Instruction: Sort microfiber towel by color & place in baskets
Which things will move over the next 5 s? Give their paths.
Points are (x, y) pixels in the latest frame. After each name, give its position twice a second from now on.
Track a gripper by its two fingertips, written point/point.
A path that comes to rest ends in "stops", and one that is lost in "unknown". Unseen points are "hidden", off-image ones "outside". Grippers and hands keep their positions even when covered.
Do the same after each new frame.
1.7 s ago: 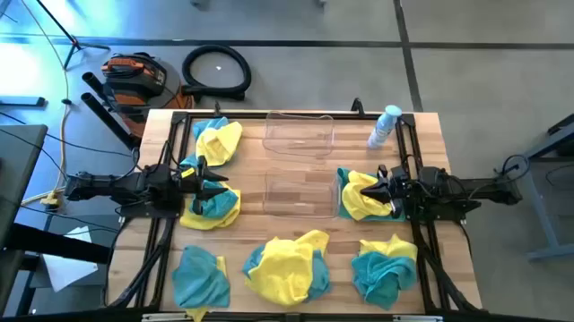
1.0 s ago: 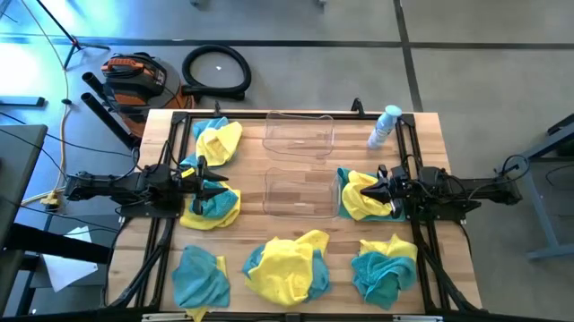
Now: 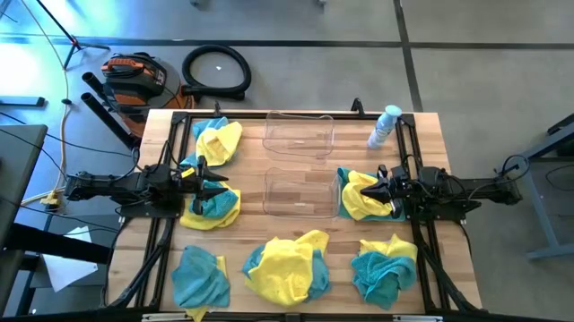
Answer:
robot's left gripper: (228, 180)/(228, 189) (228, 181)/(228, 189) (228, 180)/(228, 189) (228, 180)/(228, 189) (228, 181)/(228, 189) (228, 181)/(228, 189) (226, 167)/(227, 175) (203, 129)/(209, 134) (207, 120)/(215, 122) (211, 131)/(218, 132) (214, 140)/(218, 141)

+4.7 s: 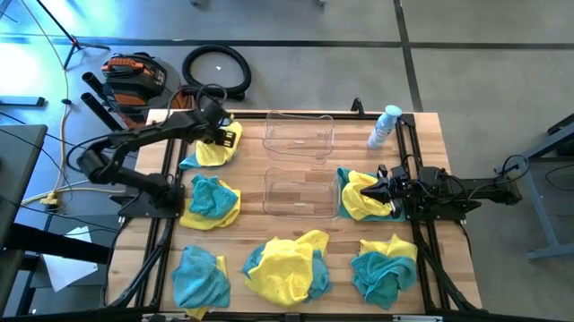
yellow microfiber towel: (219, 144) (224, 146) (229, 147) (238, 151) (263, 171) (296, 188) (298, 197) stops
robot's left gripper: (213, 136)/(220, 138) (219, 141)/(219, 141) (223, 134)/(223, 134) (234, 141)/(234, 141) (259, 160)/(259, 160) (295, 182)/(295, 182) (298, 188)/(298, 188) (299, 196)/(299, 197) (298, 193)/(301, 200) (297, 184)/(300, 192) (282, 190)/(284, 200)

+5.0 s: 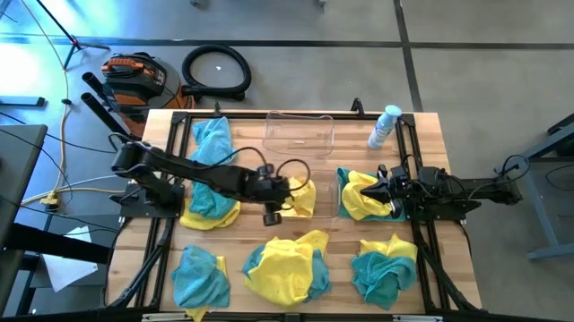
yellow microfiber towel: (365, 196) (365, 196) (365, 196) (365, 196) (365, 196) (365, 196) (365, 196) (365, 196) (365, 197) (364, 198) (358, 187)
robot's left gripper: (282, 190)/(284, 200) (249, 182)/(252, 191) (234, 181)/(236, 189) stops
robot's right gripper: (361, 192)/(361, 192) (361, 192)/(361, 192) (361, 192)/(361, 192) (360, 185)/(360, 185) (362, 172)/(362, 172) (363, 171)/(363, 171) (367, 188)/(370, 185) (363, 198)/(370, 190) (360, 207)/(363, 203) (366, 205)/(366, 205) (367, 191)/(367, 191)

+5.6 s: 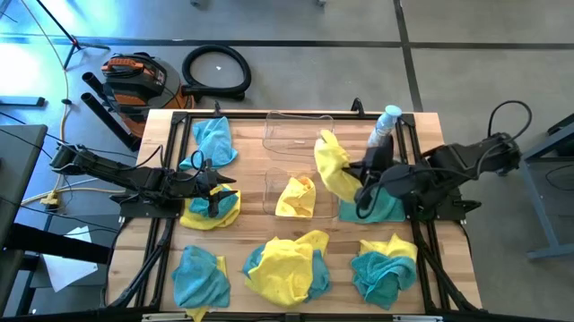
yellow microfiber towel: (337, 167) (309, 153) (309, 171) (316, 194) stops
robot's left gripper: (236, 182)/(237, 191) (236, 182)/(237, 191) (236, 182)/(237, 191) (236, 182)/(237, 191) (236, 182)/(237, 191) (236, 182)/(237, 191) (236, 182)/(237, 191) (236, 182)/(237, 191) (231, 182)/(233, 190) (216, 191)/(219, 199) (214, 198)/(216, 202)
robot's right gripper: (343, 167)/(343, 167) (316, 149)/(316, 149) (329, 167)/(329, 167) (324, 196)/(324, 196) (317, 203)/(317, 203) (314, 208)/(315, 205) (313, 203)/(315, 196) (323, 202)/(326, 195) (344, 191)/(347, 185) stops

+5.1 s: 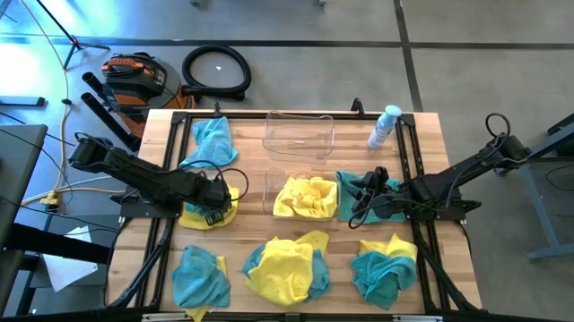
teal microfiber towel: (208, 198) (218, 180) (255, 143) (288, 119) (289, 134) (289, 137) (289, 140) stops
robot's left gripper: (215, 200)/(215, 200) (219, 174)/(219, 174) (255, 124)/(255, 124) (292, 104)/(292, 104) (296, 122)/(296, 122) (294, 137)/(295, 137) (290, 135)/(293, 140) (292, 133)/(294, 138) (280, 155)/(282, 161) (245, 164)/(247, 170) (236, 180)/(237, 186)

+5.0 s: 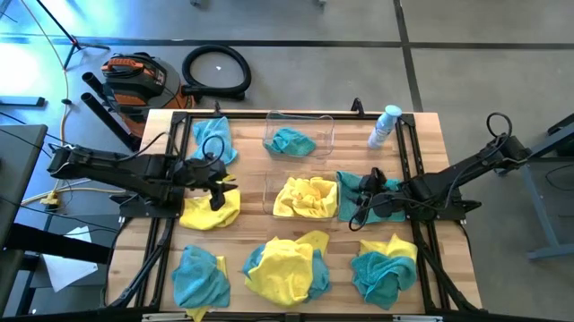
teal microfiber towel: (383, 277) (383, 277) (383, 277) (383, 277) (382, 277) (376, 264) (359, 215) (338, 160) (312, 131) (302, 136) (302, 141)
robot's right gripper: (345, 199)/(348, 193) (367, 222)/(367, 222) (388, 258)/(389, 256) (387, 276)/(392, 265) (380, 279)/(384, 268) (378, 263)/(378, 263) (367, 215)/(367, 215) (352, 142)/(352, 142) (325, 112)/(325, 112) (310, 129)/(310, 129) (312, 139)/(313, 138)

